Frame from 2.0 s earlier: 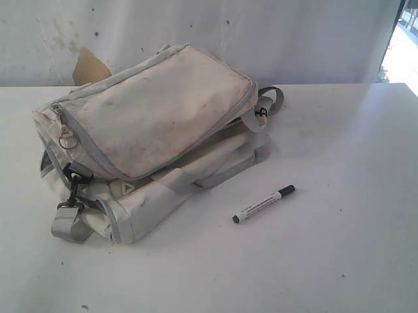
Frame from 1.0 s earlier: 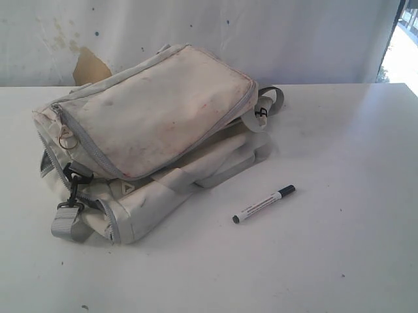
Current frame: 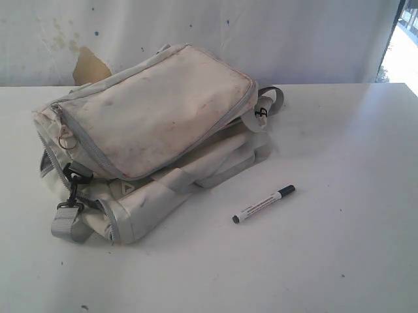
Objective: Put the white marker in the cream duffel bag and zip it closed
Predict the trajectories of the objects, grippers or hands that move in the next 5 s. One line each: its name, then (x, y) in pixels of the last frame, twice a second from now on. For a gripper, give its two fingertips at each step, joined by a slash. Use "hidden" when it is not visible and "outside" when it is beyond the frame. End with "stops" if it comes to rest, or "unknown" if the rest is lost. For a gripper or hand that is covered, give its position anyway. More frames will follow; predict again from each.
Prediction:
robot's left gripper: outside outside outside outside outside/(15, 109) (28, 122)/(45, 91) (46, 121)/(53, 103) (56, 111)/(56, 109) (58, 110)/(59, 107) stops
robot's right gripper: outside (405, 155)/outside (329, 154)/(364, 155) (248, 149)/(282, 144) (182, 153)/(216, 146) (132, 153)/(168, 148) (98, 145)/(134, 143) (62, 130)/(97, 129) (45, 130)/(77, 128) (62, 142)/(74, 140) (86, 168)/(87, 168)

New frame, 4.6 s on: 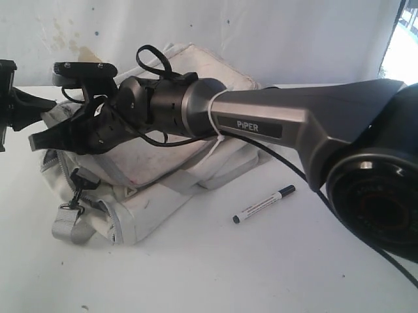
robot's left gripper: (59, 110)/(60, 108) (60, 112)/(60, 110) (56, 113)/(57, 111) (36, 113)/(37, 111) (33, 118)/(34, 116) (26, 125)/(38, 103) (15, 115)/(35, 87) (66, 138)/(83, 114) (78, 162)/(103, 134) (75, 158)/(100, 129) (91, 166)/(111, 134)
robot's right gripper: (69, 147)/(71, 146) (88, 167)/(89, 166) (127, 175)/(128, 175) (164, 161)/(164, 160) (173, 135)/(174, 135) (157, 138)/(157, 138) (151, 133)/(151, 133) (149, 130)/(149, 130) (148, 129)/(148, 129) (133, 121)/(133, 121) (127, 131)/(128, 131)

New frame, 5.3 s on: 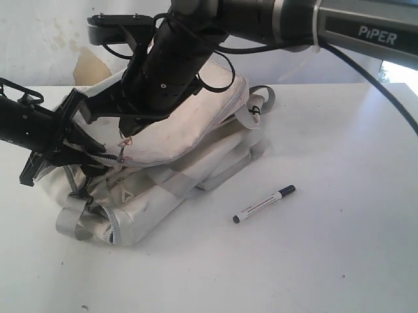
cream duffel bag: (148, 143) (144, 142) (140, 141) (140, 141) (140, 141) (140, 139) (140, 137) (140, 138) (140, 141) stops
robot's left gripper: (98, 163)/(107, 150) (91, 140)/(91, 139) (81, 121)/(82, 120) (81, 121)/(82, 119) (81, 120)/(82, 119) (82, 117)/(82, 115) (82, 115)/(82, 113) (82, 118)/(83, 117) (81, 129)/(81, 128) (64, 150)/(64, 149) (64, 148)/(66, 143)
robot's right gripper: (123, 133)/(123, 133) (145, 131)/(146, 131) (171, 137)/(171, 137) (87, 173)/(112, 165) (76, 147)/(106, 140) (76, 161)/(103, 156) (82, 147)/(107, 141) (123, 171)/(124, 170) (175, 152)/(175, 152) (244, 88)/(245, 88) (229, 96)/(248, 95)

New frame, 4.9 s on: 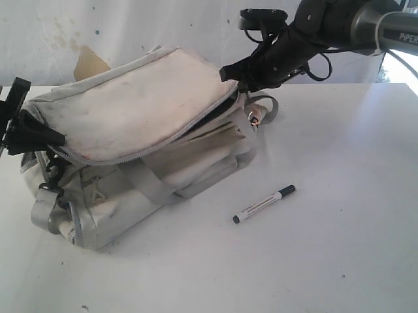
cream duffel bag: (140, 143) (140, 145) (140, 145) (140, 145) (140, 145) (140, 145) (140, 145) (140, 145) (139, 144) (136, 141) (133, 138)
robot's left gripper: (65, 146)/(65, 145) (55, 162)/(74, 132) (17, 159)/(47, 135) (12, 147)/(50, 149) (69, 153)/(93, 182) (88, 142)/(102, 181) (101, 146)/(114, 186) (114, 164)/(122, 188) (120, 123)/(121, 125) (82, 74)/(85, 74) (78, 48)/(81, 48)
robot's right gripper: (237, 91)/(248, 90) (227, 115)/(251, 115) (233, 123)/(257, 124) (244, 133)/(257, 133) (266, 161)/(281, 161) (273, 174)/(287, 172) (272, 170)/(286, 169) (272, 171)/(286, 170) (272, 170)/(286, 169) (270, 173)/(283, 168) (259, 184)/(276, 170)

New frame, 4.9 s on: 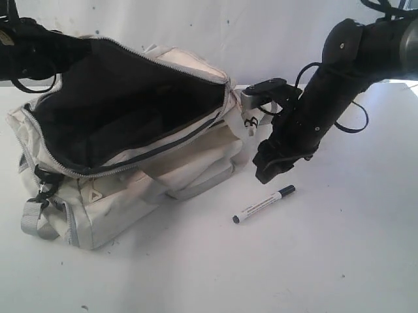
white marker: (264, 204) (264, 204) (261, 204) (250, 187) (236, 167) (223, 146) hidden hidden hidden hidden hidden
robot's left gripper: (78, 52)/(81, 52) (80, 31)/(83, 30) (82, 29)/(84, 28) (82, 31)/(85, 30) (82, 28)/(84, 27) (81, 21)/(83, 20) (81, 21)/(83, 20) (80, 18)/(82, 17) (81, 20)/(83, 19) (82, 31)/(85, 31) (85, 85)/(87, 85)
robot's right gripper: (259, 181)/(277, 169) (264, 206)/(267, 185) (263, 209)/(263, 192) (266, 213)/(266, 206) (264, 203)/(265, 197) (227, 157)/(230, 151) (175, 108)/(179, 100) (154, 115)/(156, 107) (127, 118)/(158, 86) (168, 183)/(170, 181) (229, 167)/(229, 167)

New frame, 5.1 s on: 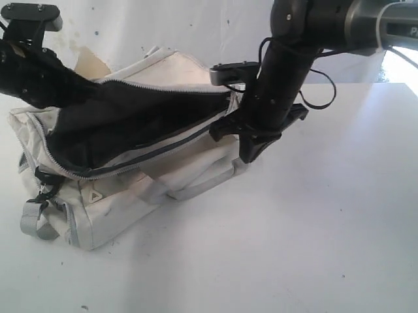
cream duffel bag: (135, 143) (136, 145) (138, 147) (138, 147) (138, 147) (138, 147) (139, 147) (145, 150) (161, 154) (180, 156) (180, 158)
robot's left gripper: (84, 97)/(86, 98) (75, 140)/(79, 143) (62, 145)/(102, 155) (7, 160)/(60, 163) (33, 165)/(80, 151) (49, 178)/(93, 161) (55, 181)/(93, 165) (69, 172)/(71, 171) (78, 126)/(79, 125) (73, 127)/(84, 123) (54, 125)/(86, 116)
robot's right gripper: (242, 162)/(242, 162) (262, 138)/(262, 138) (238, 120)/(260, 125) (229, 96)/(250, 100) (230, 72)/(249, 74) (220, 96)/(238, 100) (210, 92)/(231, 95) (228, 119)/(231, 119) (256, 114)/(259, 114) (268, 140)/(271, 141) (272, 137)/(276, 138)

